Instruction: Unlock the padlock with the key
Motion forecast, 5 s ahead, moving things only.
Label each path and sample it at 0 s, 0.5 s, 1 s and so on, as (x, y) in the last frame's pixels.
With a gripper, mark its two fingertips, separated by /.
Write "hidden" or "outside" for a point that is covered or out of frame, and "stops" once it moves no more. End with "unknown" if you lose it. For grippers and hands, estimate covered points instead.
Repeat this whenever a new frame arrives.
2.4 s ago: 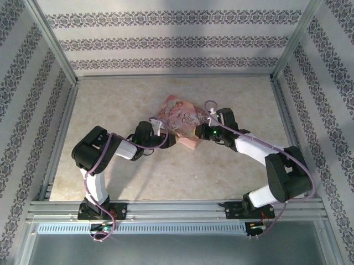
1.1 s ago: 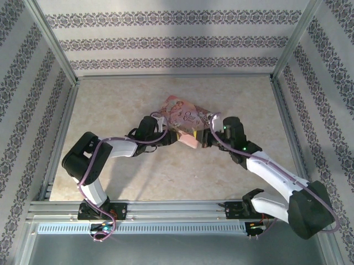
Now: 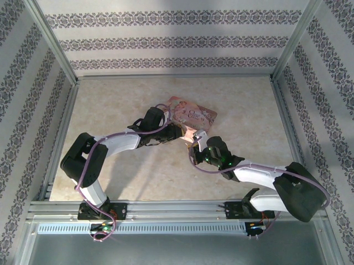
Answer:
pink illustrated tin box: (189, 120) (189, 120) (189, 120) (190, 120) (189, 120) (188, 118) (184, 115) (181, 113) (183, 114) (185, 114) (187, 115)
robot's left gripper: (180, 135)/(182, 134) (182, 135)/(184, 135) (182, 135)/(184, 135) (182, 135)/(184, 135) (182, 135)/(184, 134) (181, 134)/(183, 134) (179, 133)/(181, 132) (179, 131)/(180, 130) (180, 131)/(181, 130) (181, 138)/(184, 136) (166, 139)/(172, 135)
robot's right gripper: (188, 147)/(189, 147) (188, 144)/(188, 144) (189, 142)/(189, 142) (188, 141)/(188, 141) (188, 140)/(188, 140) (187, 139)/(187, 139) (185, 136)/(185, 136) (181, 133)/(182, 133) (182, 133)/(183, 133) (184, 140)/(184, 140) (184, 141)/(184, 141)

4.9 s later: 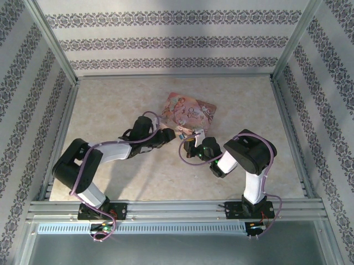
robot's left gripper: (170, 140)/(176, 136) (166, 138)/(171, 134) (170, 139)/(173, 135) (176, 137)/(178, 133) (180, 136)/(181, 133) (180, 134)/(180, 134) (180, 133)/(180, 133) (181, 135)/(181, 135) stops
robot's right gripper: (184, 141)/(184, 141) (181, 138)/(181, 138) (180, 140)/(180, 140) (180, 140)/(181, 140) (181, 140)/(181, 140) (183, 138)/(186, 139) (196, 136)/(204, 132) (191, 152)/(199, 137) (190, 150)/(192, 136) (187, 147)/(188, 136) (186, 144)/(187, 138)

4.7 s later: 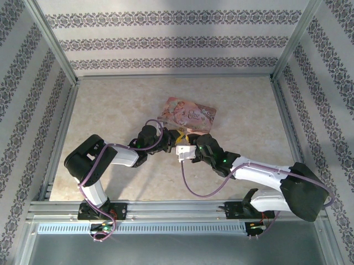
pink illustrated tin box: (187, 120) (187, 120) (188, 118) (188, 118) (189, 119) (191, 120) (193, 120) stops
small blue padlock: hidden hidden hidden hidden hidden hidden (188, 140) (194, 142) stops
robot's left gripper: (182, 136)/(182, 135) (183, 136)/(183, 135) (183, 135)/(183, 134) (183, 135)/(183, 134) (185, 139)/(185, 138) (187, 141)/(187, 141) (182, 143)/(183, 137) (167, 136)/(170, 130) (149, 129)/(157, 123) (155, 122)/(167, 119) (165, 122)/(175, 120)
robot's right gripper: (186, 147)/(187, 138) (185, 142)/(186, 138) (185, 140)/(185, 140) (185, 139)/(185, 139) (186, 143)/(187, 143) (190, 146)/(190, 146) (191, 149)/(191, 149) (196, 148)/(196, 148) (199, 149)/(199, 149) (200, 147)/(205, 147) (203, 140)/(212, 141)

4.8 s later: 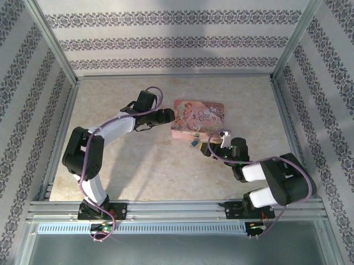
pink illustrated tin box: (197, 121) (193, 120) (189, 119) (188, 119) stops
robot's left gripper: (161, 121)/(173, 118) (165, 125)/(175, 123) (161, 132)/(170, 129) (160, 132)/(170, 129) (161, 132)/(170, 129) (160, 132)/(170, 129) (159, 131)/(169, 128) stops
robot's right gripper: (201, 144)/(210, 144) (203, 136)/(212, 137) (201, 126)/(210, 127) (198, 134)/(206, 135) (192, 133)/(198, 134) (191, 132)/(196, 133) (190, 132)/(194, 133) (191, 133)/(193, 134) (192, 134)/(193, 134) stops

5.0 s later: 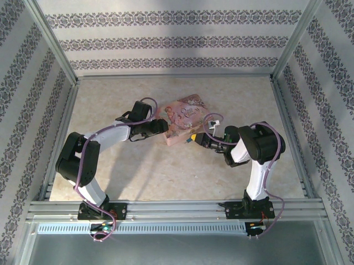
pink illustrated tin box: (185, 119) (185, 119) (183, 119) (181, 119) (179, 118) stops
small blue padlock: (190, 140) (190, 139) (190, 137) (194, 134) (199, 146) (203, 158) (199, 168) (194, 177) (192, 176) stops
small silver key: (186, 143) (186, 143) (187, 141) (192, 138) (196, 151) (201, 163) (197, 172) (194, 182) stops
robot's left gripper: (157, 132)/(166, 129) (156, 132)/(166, 129) (155, 134)/(165, 130) (155, 134)/(164, 131) (151, 130)/(160, 127) (139, 118)/(150, 115) (121, 116)/(134, 114) (118, 119)/(132, 116) (114, 119)/(128, 117) (98, 125)/(118, 120) (88, 134)/(110, 129)
robot's right gripper: (192, 137)/(193, 137) (192, 136)/(192, 137) (194, 134)/(194, 134) (201, 129)/(201, 130) (207, 131)/(207, 131) (204, 154)/(205, 154) (197, 171)/(197, 171) (193, 172)/(193, 172) (189, 169)/(194, 169) (216, 136)/(226, 136) (239, 127)/(258, 132)

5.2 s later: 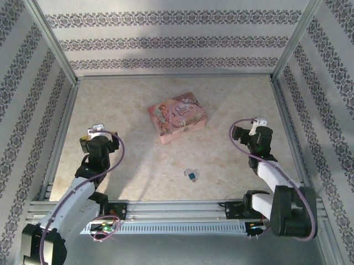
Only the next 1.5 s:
robot's left gripper: (88, 137)/(110, 133) (95, 135)/(115, 133) (104, 129)/(124, 129) (102, 122)/(121, 121)
robot's right gripper: (238, 127)/(257, 130) (232, 124)/(250, 125) stops

